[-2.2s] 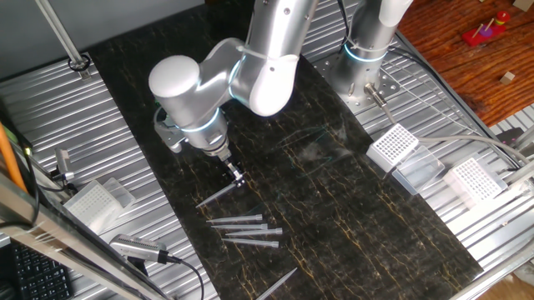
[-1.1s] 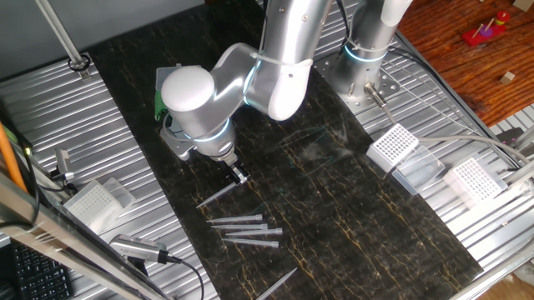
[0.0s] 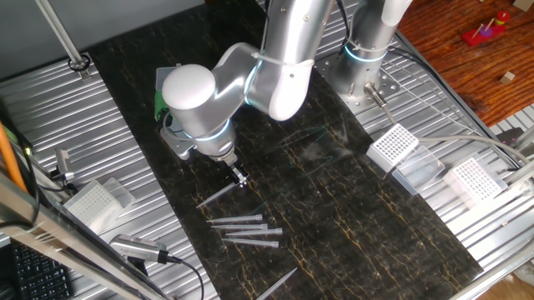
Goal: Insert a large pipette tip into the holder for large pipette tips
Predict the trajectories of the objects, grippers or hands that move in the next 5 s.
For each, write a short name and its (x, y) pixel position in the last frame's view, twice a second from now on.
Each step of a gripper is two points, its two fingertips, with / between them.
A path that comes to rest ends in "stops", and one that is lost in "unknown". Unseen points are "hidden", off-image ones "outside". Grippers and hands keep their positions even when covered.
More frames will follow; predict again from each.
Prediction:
large clear pipette tip: (221, 193) (222, 193) (220, 193) (212, 195) (199, 192) (193, 187) (189, 183) stops
gripper: (239, 184)/(235, 179) (241, 182)/(236, 178) (240, 181)/(238, 178) (234, 183)/(232, 181) (223, 181)/(221, 178) (213, 175)/(211, 173) (208, 172)/(205, 169) stops

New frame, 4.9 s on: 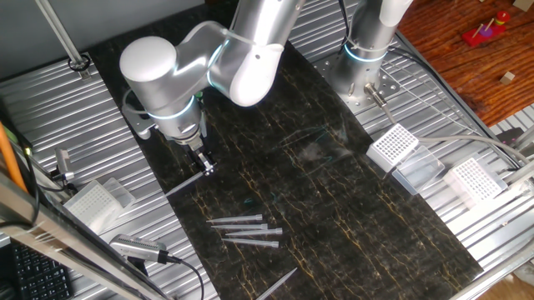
large clear pipette tip: (187, 182) (188, 182) (187, 182) (187, 182) (186, 183) (181, 186) (175, 190) (174, 193) stops
gripper: (207, 172)/(205, 169) (207, 171)/(205, 169) (208, 171)/(206, 169) (207, 172)/(205, 170) (207, 172)/(205, 169) (202, 176)/(200, 173) (195, 182)/(193, 179) (194, 184)/(193, 181) (196, 187)/(195, 184) stops

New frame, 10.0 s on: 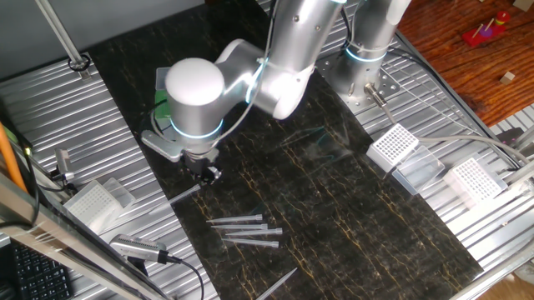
gripper: (202, 181)/(198, 179) (203, 182)/(201, 182) (202, 183)/(202, 183) (203, 186)/(196, 184) (201, 185)/(194, 183) (201, 186)/(195, 184) (201, 186)/(196, 184) (196, 186)/(194, 186) (199, 189)/(193, 187) stops

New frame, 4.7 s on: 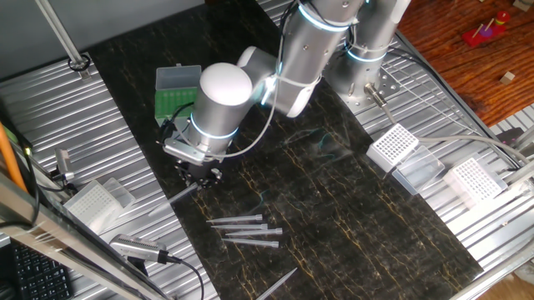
large clear pipette tip: (174, 198) (174, 199) (174, 199) (174, 199) (178, 203) (177, 205) (173, 202) (170, 198) (166, 194) (166, 190) (168, 186)
gripper: (197, 187)/(190, 185) (196, 187)/(189, 184) (196, 188)/(190, 185) (196, 188)/(190, 185) (195, 188)/(190, 185) (193, 187)/(191, 185) (193, 184)/(190, 182) (191, 181)/(189, 178) (190, 177)/(188, 175) (191, 171)/(190, 168) (195, 165)/(194, 162)

